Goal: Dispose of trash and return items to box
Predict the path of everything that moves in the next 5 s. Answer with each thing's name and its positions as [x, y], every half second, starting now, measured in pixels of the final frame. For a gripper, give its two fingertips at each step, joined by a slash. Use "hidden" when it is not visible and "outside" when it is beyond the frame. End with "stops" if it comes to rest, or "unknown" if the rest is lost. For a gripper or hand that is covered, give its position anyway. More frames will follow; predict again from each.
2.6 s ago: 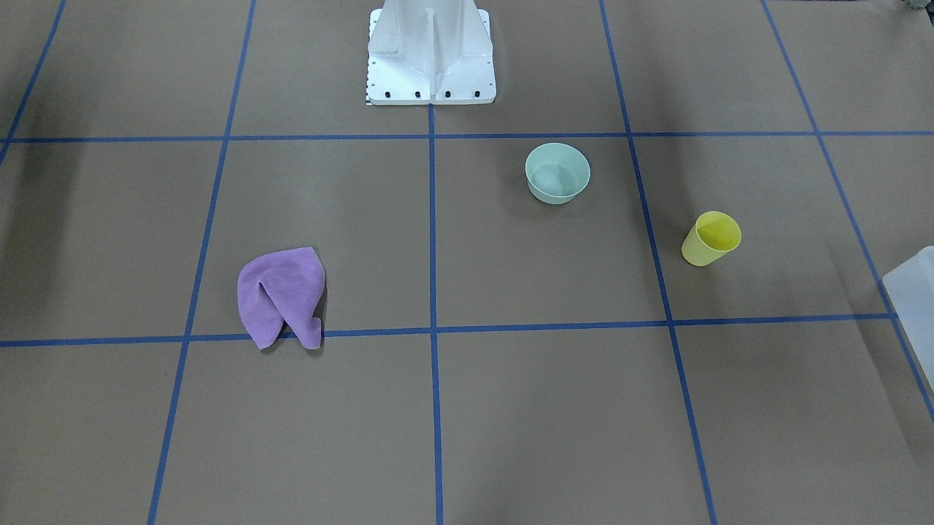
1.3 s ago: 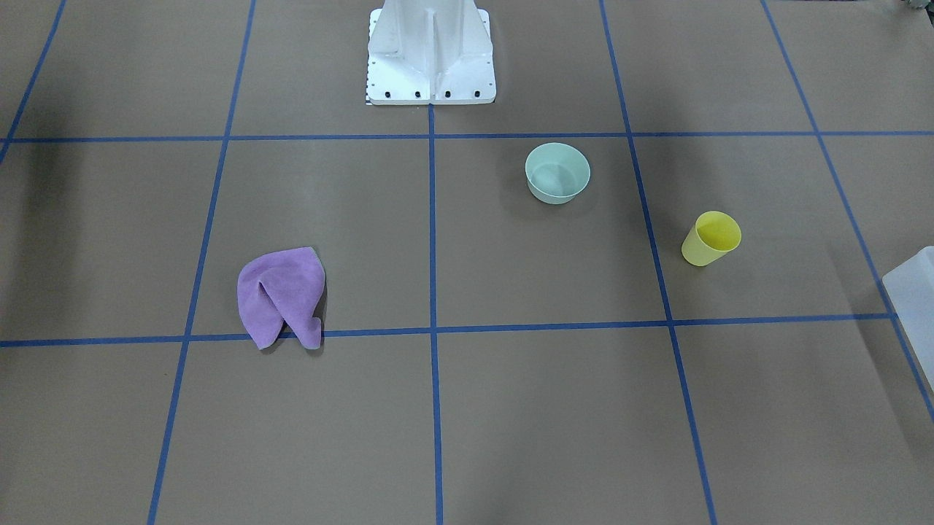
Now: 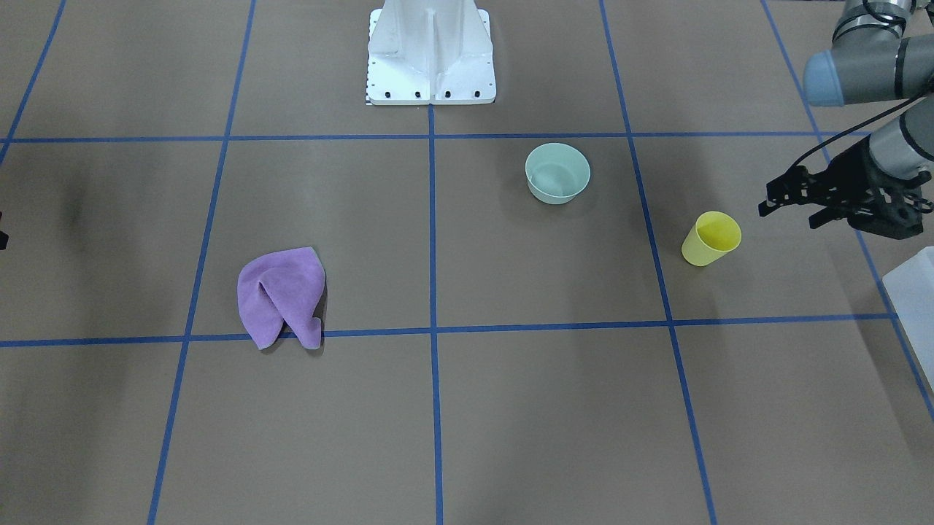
yellow cup: [711, 239] [711, 239] [711, 239] [752, 237] [808, 233] [865, 229] hidden hidden hidden hidden hidden
robot's left gripper: [810, 225]/[764, 213] [779, 239]/[733, 229] [759, 251]/[714, 241] [739, 253]/[717, 248] [740, 237]/[739, 236] [868, 234]/[866, 234] outside outside outside outside outside

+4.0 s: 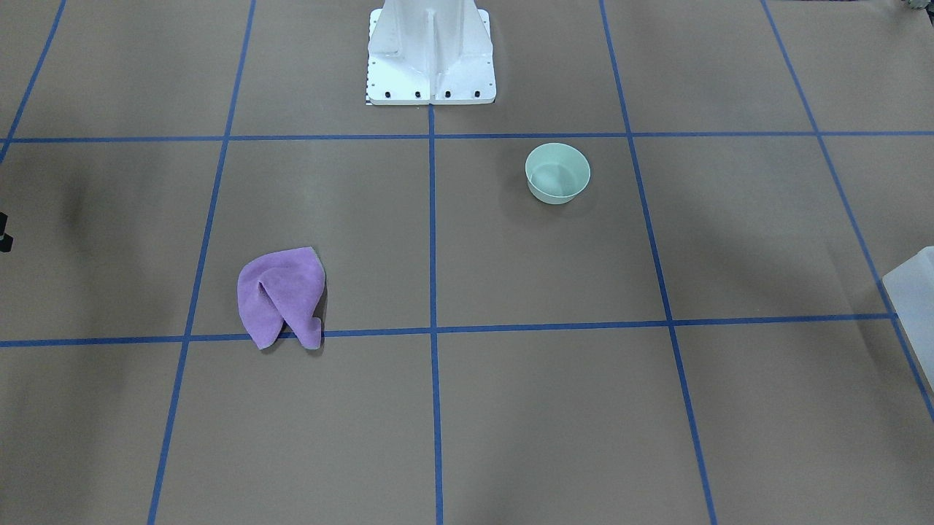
robot's left gripper: outside outside outside outside outside [765, 143]/[711, 132] [663, 140]/[613, 127] [626, 180]/[582, 166] [598, 188]/[563, 177] [575, 182]/[574, 182] [594, 176]/[593, 176]

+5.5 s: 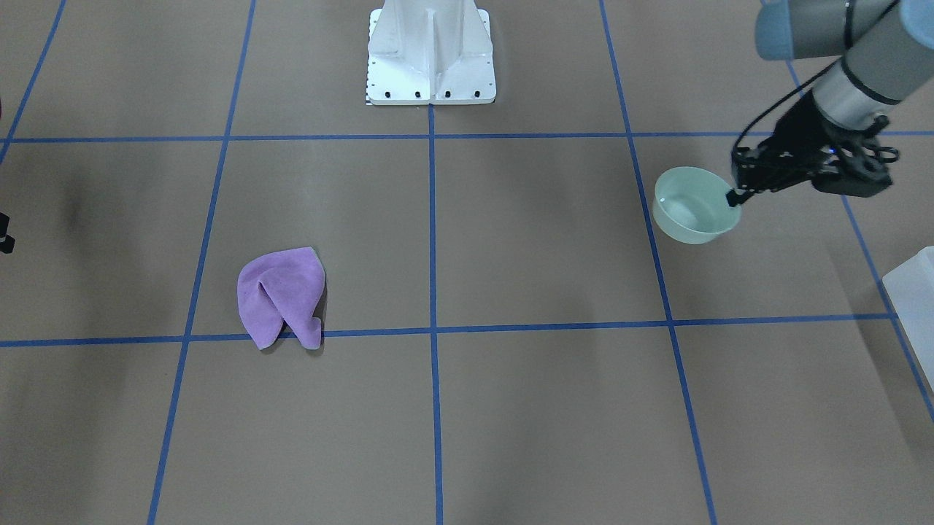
robot's left gripper: [733, 205]/[732, 204] outside outside outside outside outside outside outside outside outside outside
robot's right gripper: outside outside outside outside outside outside outside outside [81, 278]/[10, 275] [214, 280]/[151, 276] [267, 290]/[212, 287]

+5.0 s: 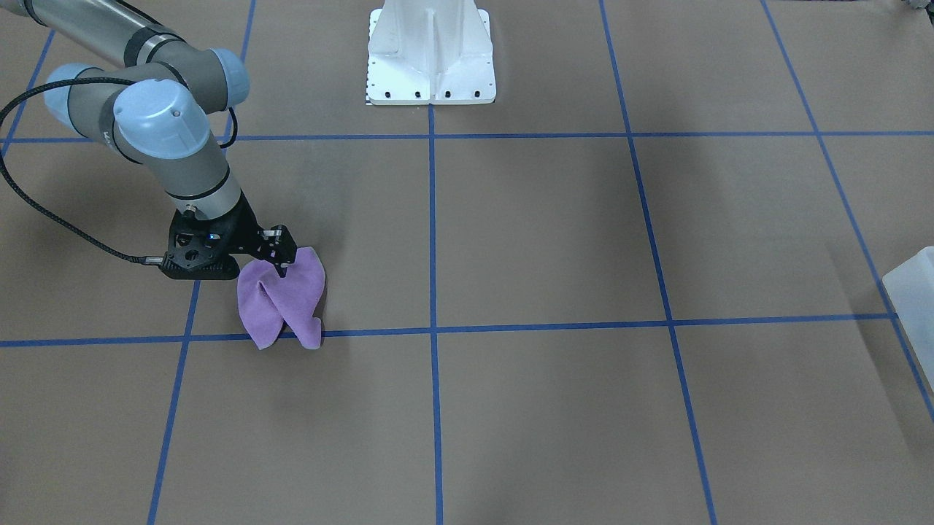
purple cloth: [282, 295] [260, 291] [238, 288] [191, 278] [16, 227] hidden hidden hidden hidden hidden hidden
robot's right gripper: [266, 289]/[212, 287] [253, 298]/[235, 297] [237, 298]/[235, 298] [164, 264]/[161, 264] outside outside outside outside outside outside outside

